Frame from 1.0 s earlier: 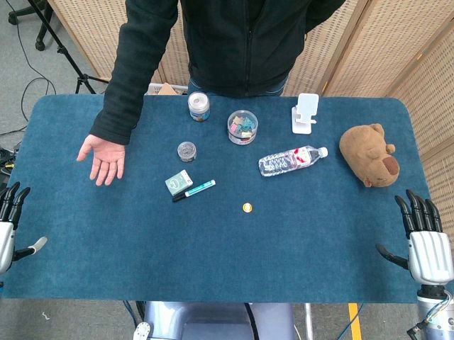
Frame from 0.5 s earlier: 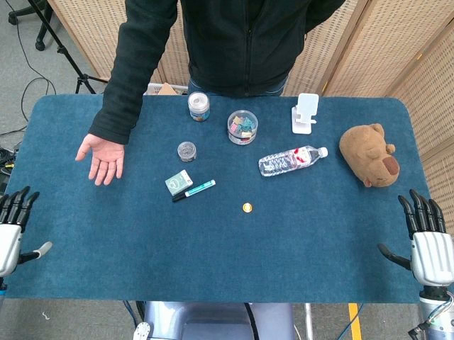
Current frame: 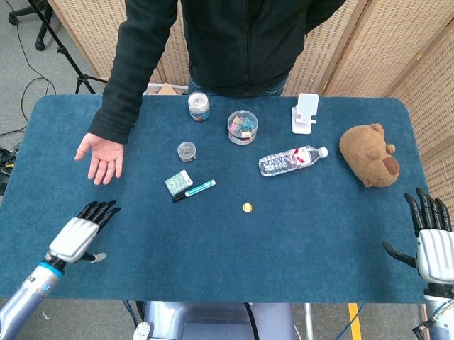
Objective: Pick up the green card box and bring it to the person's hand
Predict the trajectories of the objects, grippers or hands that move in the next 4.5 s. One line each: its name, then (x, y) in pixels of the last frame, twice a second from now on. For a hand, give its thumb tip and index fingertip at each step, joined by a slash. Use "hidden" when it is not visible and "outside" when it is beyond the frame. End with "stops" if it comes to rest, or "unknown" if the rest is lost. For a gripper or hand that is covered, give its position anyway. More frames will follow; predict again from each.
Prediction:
green card box: (179, 183) (179, 183) (179, 183) (179, 183) (177, 188) (170, 190) (149, 197) (96, 206) (56, 194) (70, 171)
left robot hand: (105, 255)/(121, 208) (142, 221)/(155, 177) (165, 203)/(175, 163) (172, 203)/(181, 168) (171, 204)/(176, 175) (162, 205)/(167, 177) (142, 212)/(148, 184) (90, 222)/(94, 193) (56, 211)/(53, 181) (69, 188)/(67, 158)
right robot hand: (384, 243)/(406, 194) (385, 242)/(407, 193) (388, 241)/(411, 192) (389, 239)/(415, 191) (390, 239)/(416, 191) (389, 239)/(415, 191) (387, 241)/(411, 192) (384, 242)/(406, 193) stops

